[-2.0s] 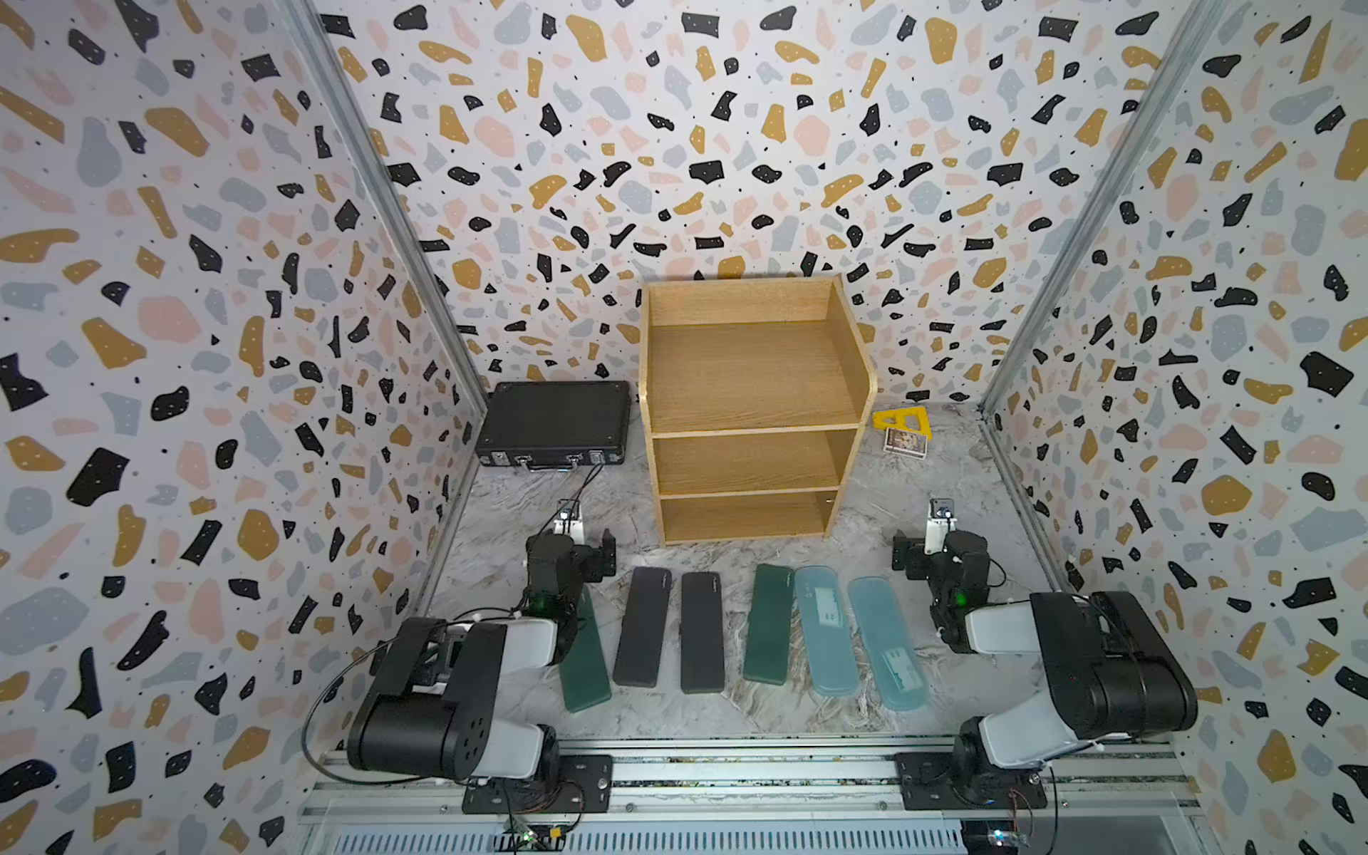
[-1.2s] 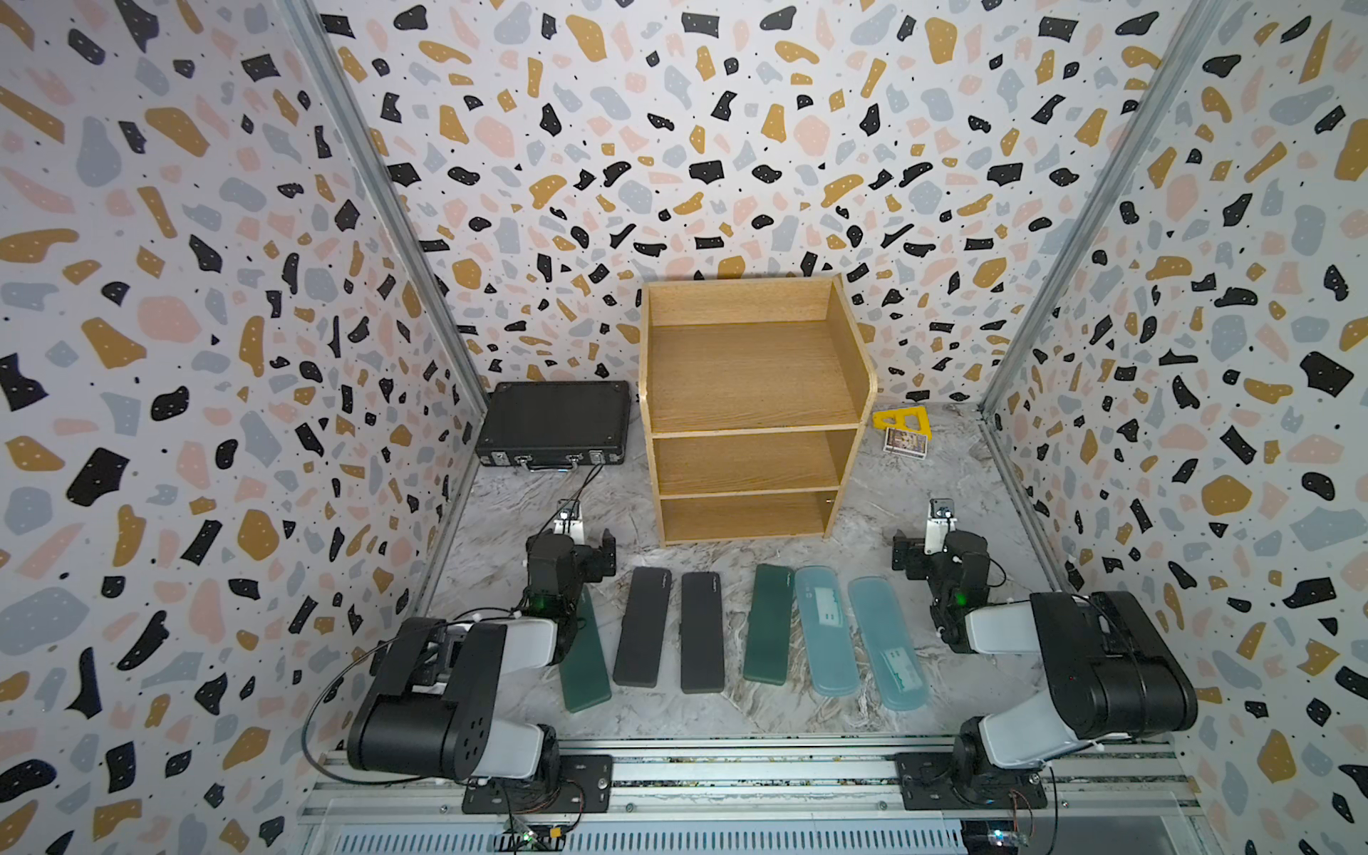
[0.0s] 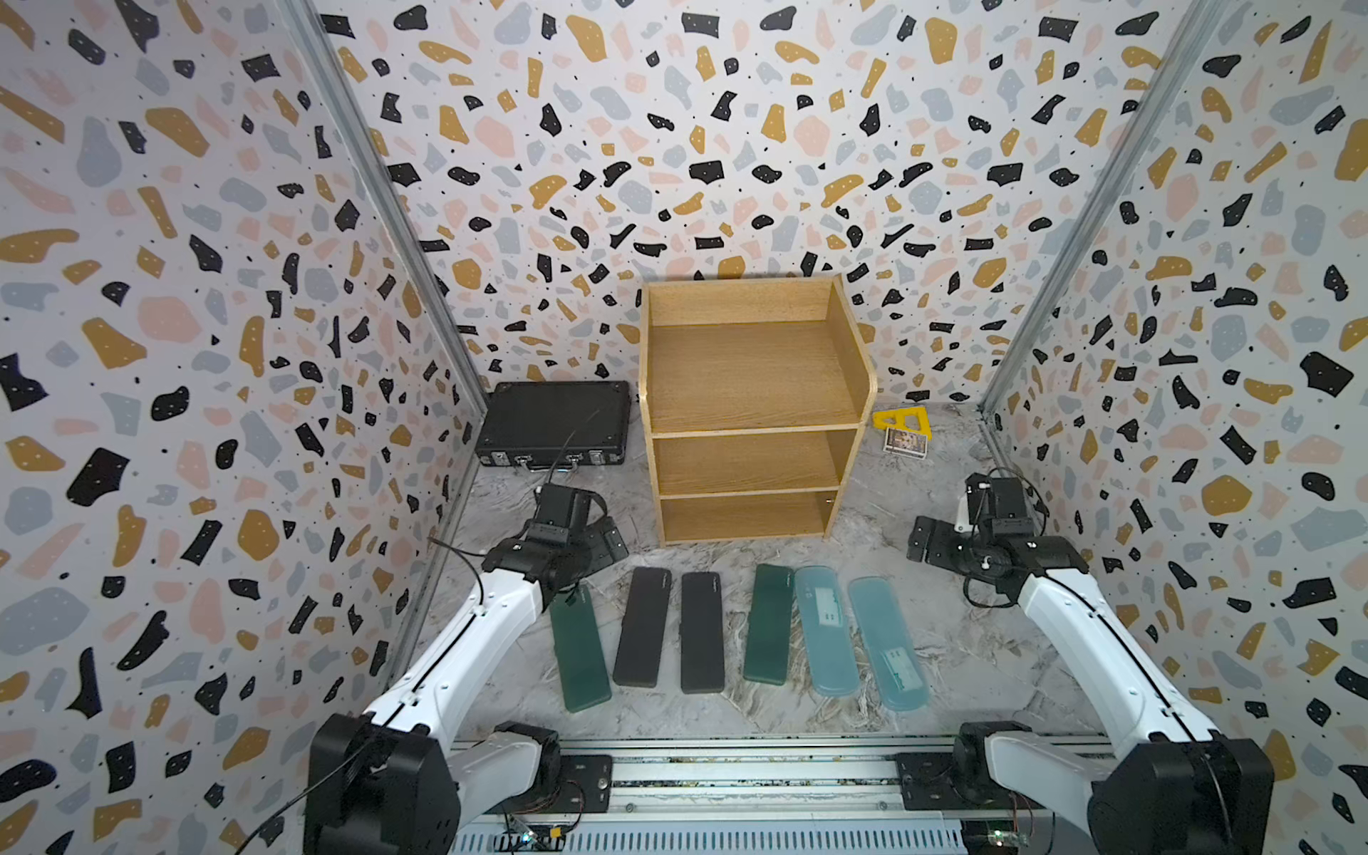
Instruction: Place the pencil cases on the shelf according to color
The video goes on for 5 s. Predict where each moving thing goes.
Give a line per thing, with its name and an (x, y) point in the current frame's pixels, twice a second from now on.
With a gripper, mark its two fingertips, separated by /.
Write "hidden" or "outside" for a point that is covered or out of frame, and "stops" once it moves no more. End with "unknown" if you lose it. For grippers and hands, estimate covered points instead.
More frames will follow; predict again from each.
light blue pencil case: (887, 641) (887, 641) (887, 641) (887, 641) (887, 641) (885, 641) (885, 638) (884, 626) (880, 596) (876, 569) (871, 545)
robot's left gripper: (563, 563)/(613, 537) (592, 591)/(643, 572) (612, 602)/(664, 587) (618, 608)/(669, 594) (619, 610)/(670, 597) (618, 611)/(669, 598) (616, 608)/(669, 595) (617, 607)/(670, 594) (611, 586)/(666, 572) (611, 571)/(667, 558) (612, 569)/(668, 556)
robot's right gripper: (908, 539)/(964, 556) (874, 604)/(930, 612) (867, 657)/(927, 663) (868, 671)/(928, 672) (865, 672)/(919, 673) (864, 669)/(911, 669) (870, 662)/(914, 662) (869, 654)/(913, 652) (864, 626)/(910, 622) (860, 598)/(906, 591) (858, 591)/(905, 581)

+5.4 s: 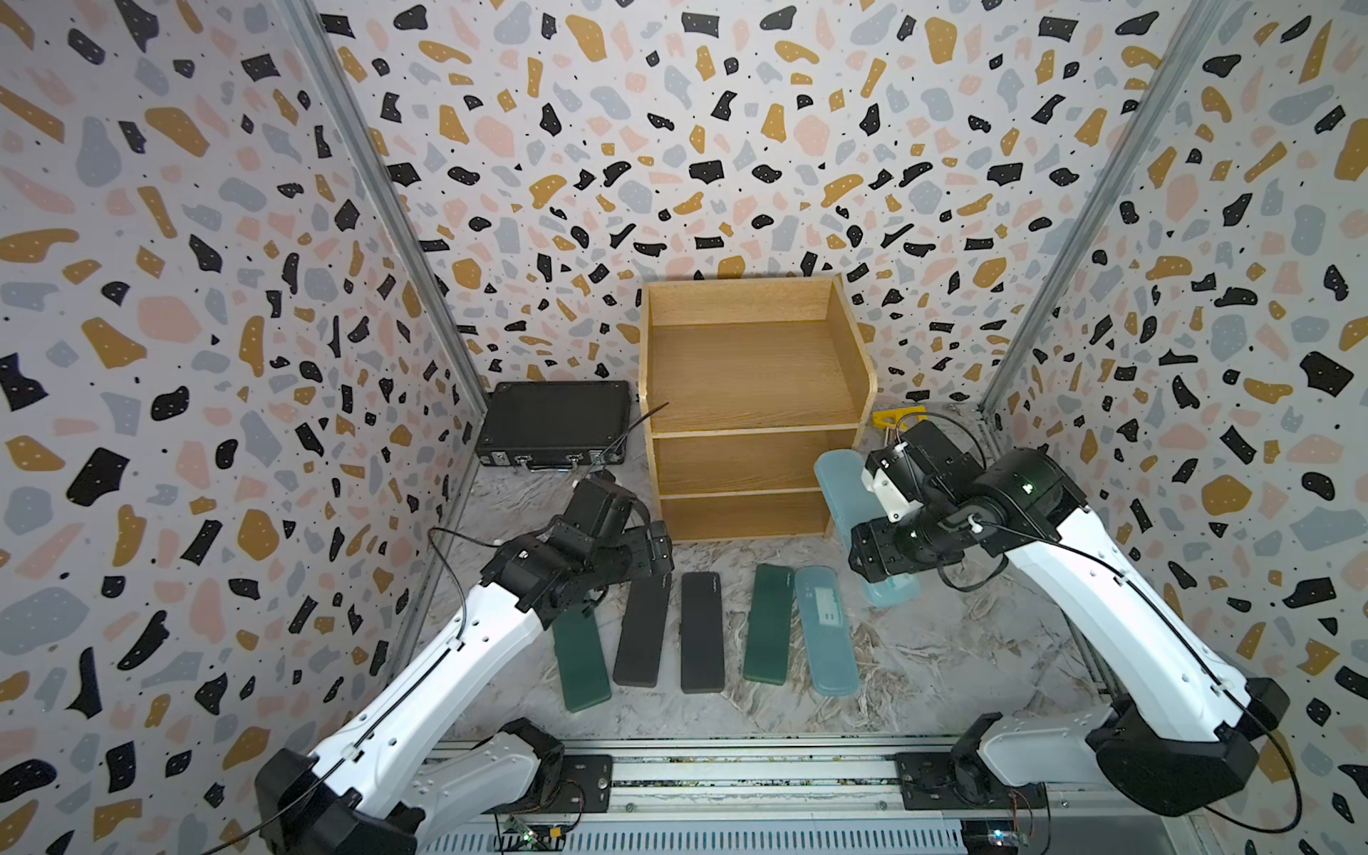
light blue pencil case: (868, 526) (836, 480) (802, 438) (812, 394) (800, 370) (785, 362) (779, 368) stops
robot's right gripper: (853, 564)/(900, 553) (832, 519)/(879, 507) (790, 471)/(835, 462) (800, 425)/(844, 423) (779, 396)/(821, 397) (769, 379)/(811, 380) (760, 389)/(815, 388) (784, 400)/(815, 397) (778, 384)/(790, 382) (756, 384)/(767, 382) (745, 386)/(800, 371)

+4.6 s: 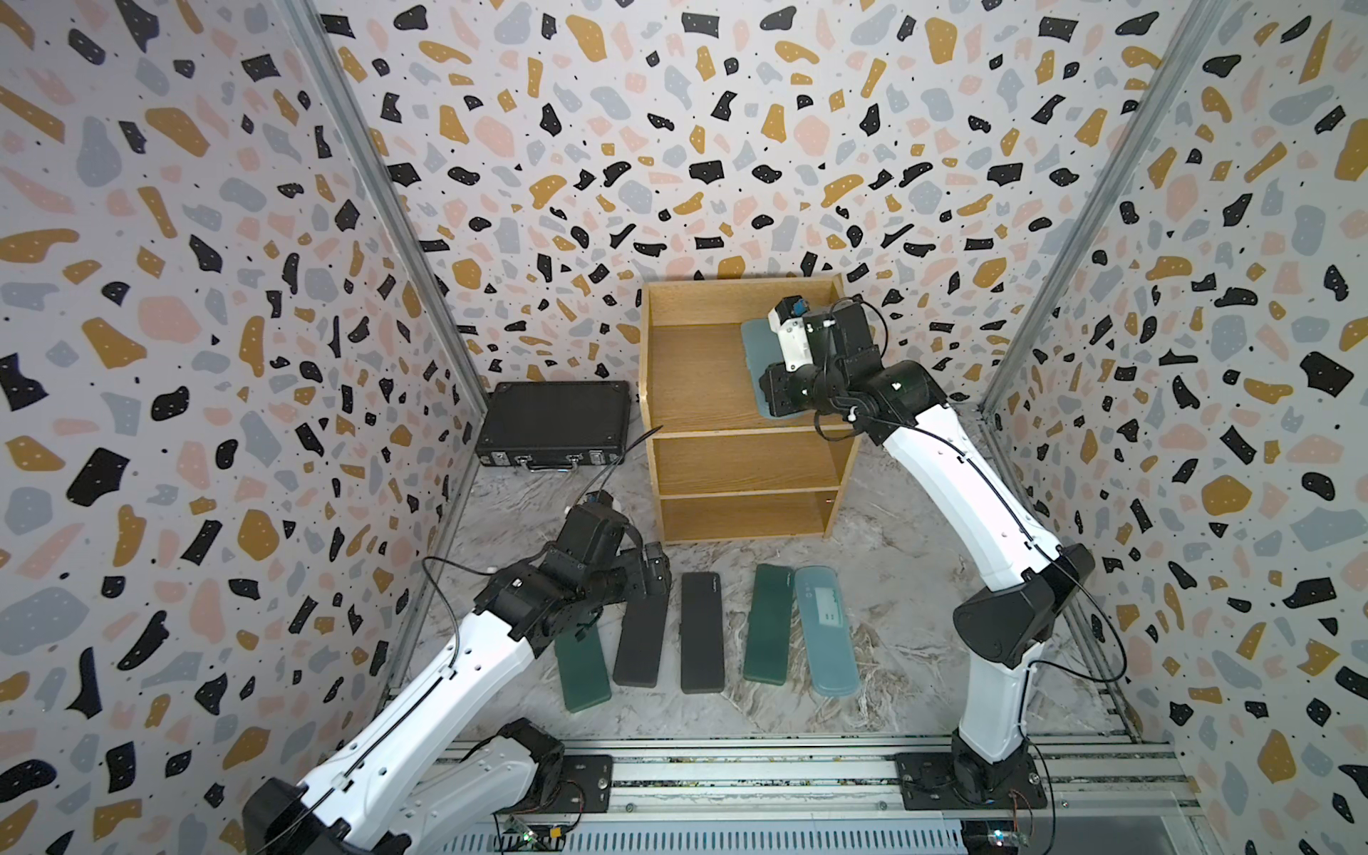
light blue pencil case: (825, 628) (825, 628) (825, 628) (825, 628) (825, 628) (825, 628) (825, 628) (826, 628) (831, 621) (839, 608) (835, 584)
robot's left gripper: (613, 573)/(668, 562) (609, 573)/(664, 561) (612, 592)/(666, 580) (616, 609)/(669, 596) (631, 616)/(683, 606) (636, 618)/(688, 609) (636, 619)/(689, 610) (636, 618)/(689, 609) (637, 618)/(689, 609) (637, 619)/(689, 610) (640, 582)/(694, 573)
robot's right gripper: (759, 384)/(769, 381) (753, 380)/(808, 364) (855, 501)/(910, 481) (857, 628)/(915, 621) (841, 663)/(897, 661) (815, 665)/(871, 661) (805, 670)/(861, 664) (805, 672)/(861, 666) (817, 670)/(861, 667) (833, 664)/(879, 658) (835, 634)/(882, 624)

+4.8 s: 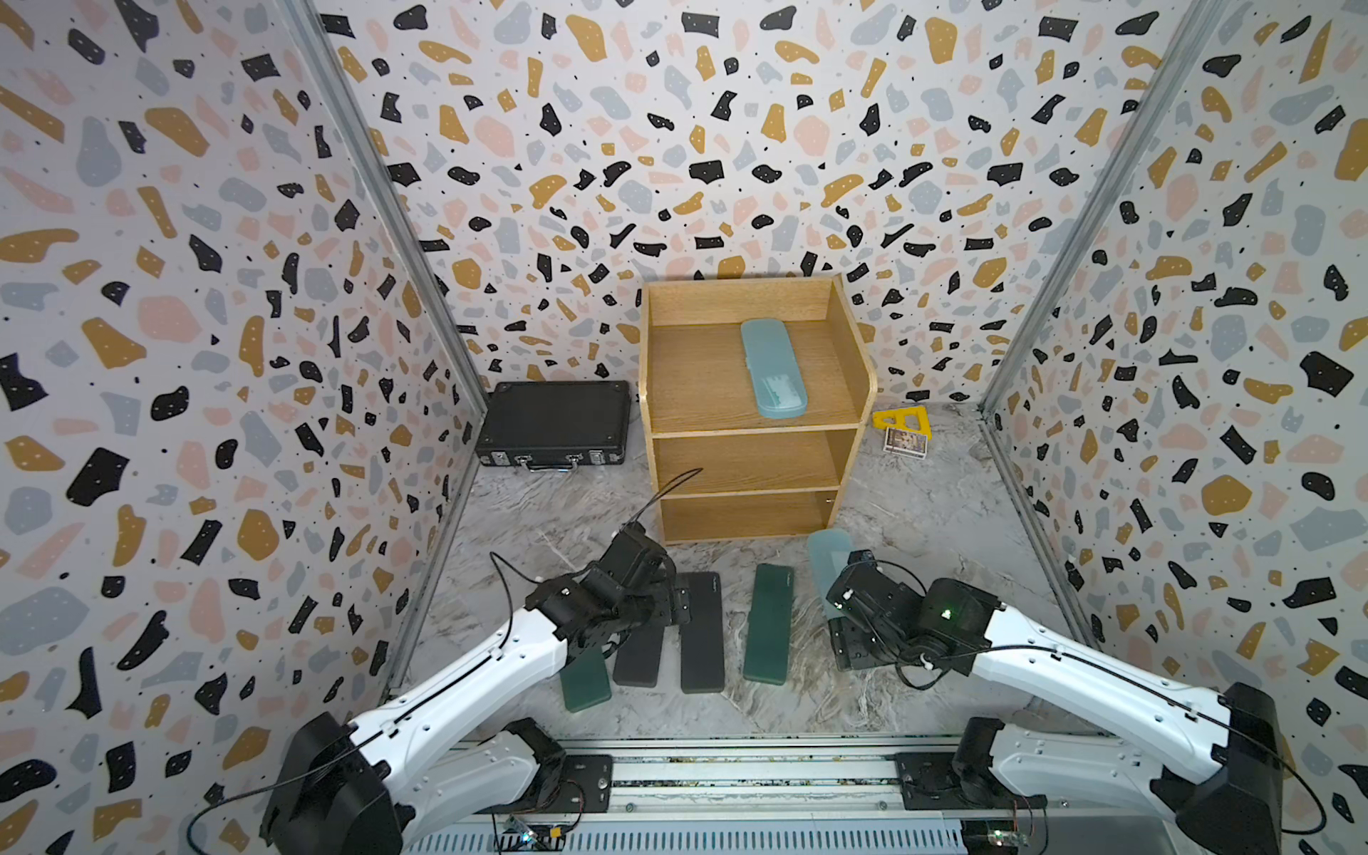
light blue pencil case: (842, 596) (824, 565) (806, 533) (779, 485) (749, 429) (723, 386) (713, 355) (714, 340) (706, 358) (698, 378) (697, 378)
robot's left gripper: (639, 603)/(692, 594) (635, 573)/(691, 562) (621, 563)/(679, 553) (611, 559)/(670, 548) (598, 538)/(656, 524) (611, 551)/(667, 538) stops
robot's right gripper: (835, 644)/(882, 636) (830, 620)/(876, 605) (812, 596)/(857, 575) (785, 553)/(830, 531) (750, 474)/(796, 459) (708, 440)/(753, 431) (701, 406)/(746, 402) (693, 389)/(737, 387) (691, 394)/(739, 391) (679, 396)/(730, 391) (699, 373)/(753, 362)

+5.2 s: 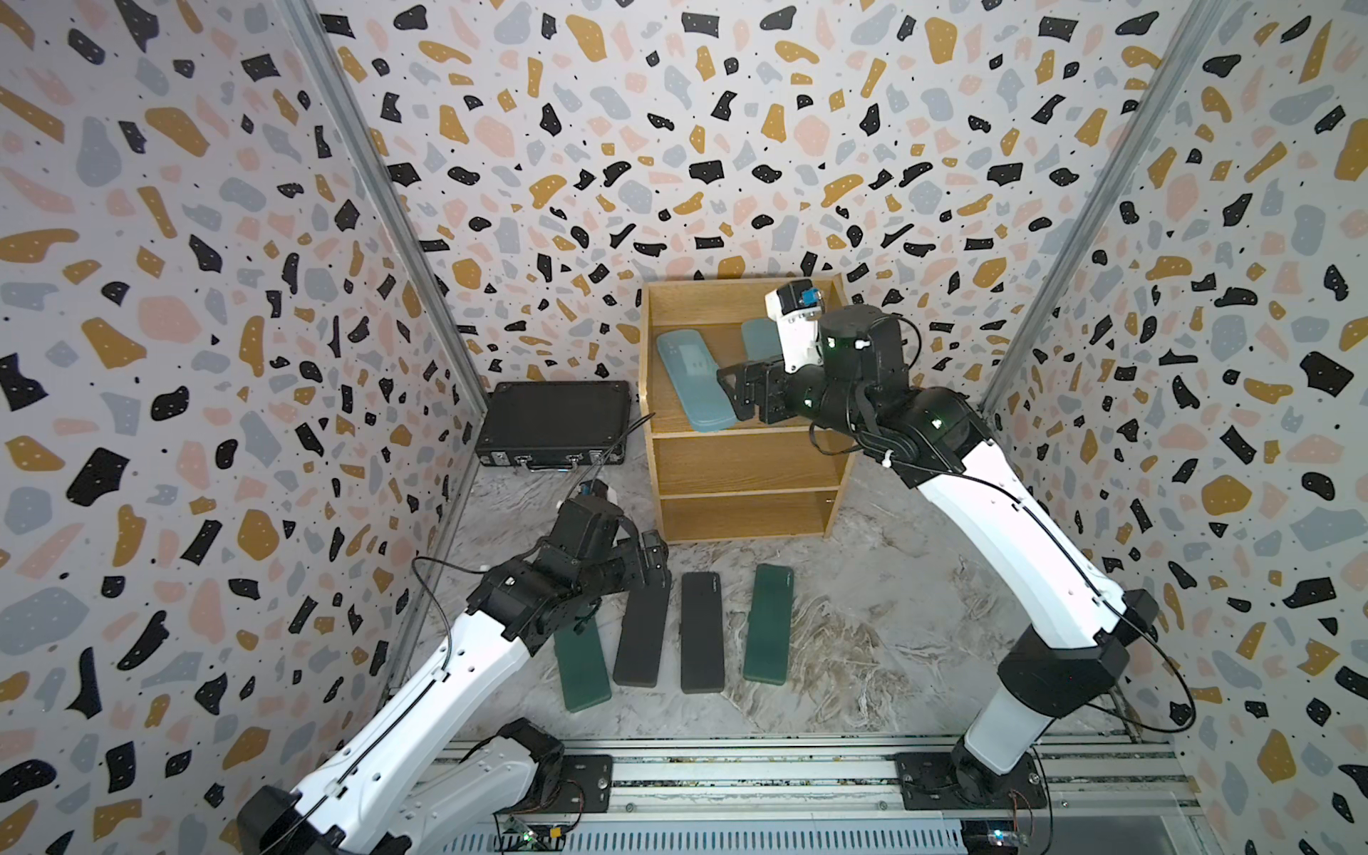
robot's left gripper: (612, 560)/(667, 548) (639, 526)/(689, 514) (651, 486)/(696, 469) (613, 556)/(663, 540) (618, 612)/(667, 596) (633, 633)/(682, 618) (644, 629)/(692, 612) (637, 623)/(685, 605) (628, 626)/(679, 612) (639, 619)/(689, 608) (602, 602)/(657, 587)
robot's right gripper: (717, 375)/(769, 362) (799, 458)/(823, 448) (807, 551)/(846, 531) (808, 581)/(860, 562) (813, 622)/(866, 613) (796, 646)/(848, 638) (771, 640)/(824, 632) (746, 648)/(800, 636) (753, 652)/(809, 640) (783, 648)/(840, 640) (777, 662)/(832, 653)

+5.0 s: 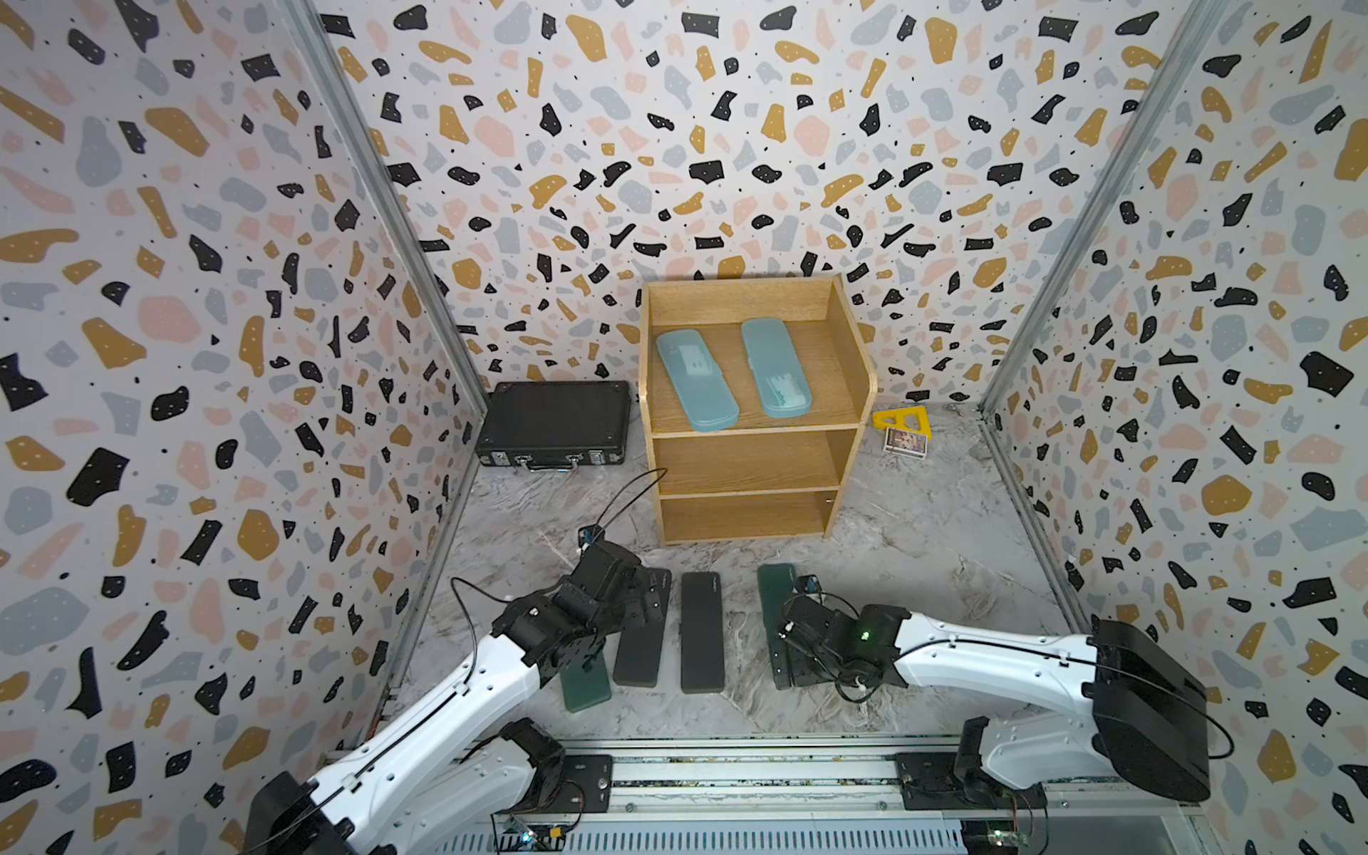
dark green pencil case: (782, 622) (782, 622) (782, 622) (782, 622) (782, 622) (782, 622) (788, 623) (807, 624) (826, 611) (833, 593) (826, 567)
robot's right gripper: (776, 663)/(831, 654) (771, 671)/(825, 662) (770, 675)/(826, 665) (769, 676)/(822, 666) (762, 677)/(817, 668) (764, 679)/(816, 671) (774, 678)/(814, 671) (804, 680)/(844, 671) (825, 668)/(866, 657) (834, 661)/(876, 647) (824, 636)/(867, 621)

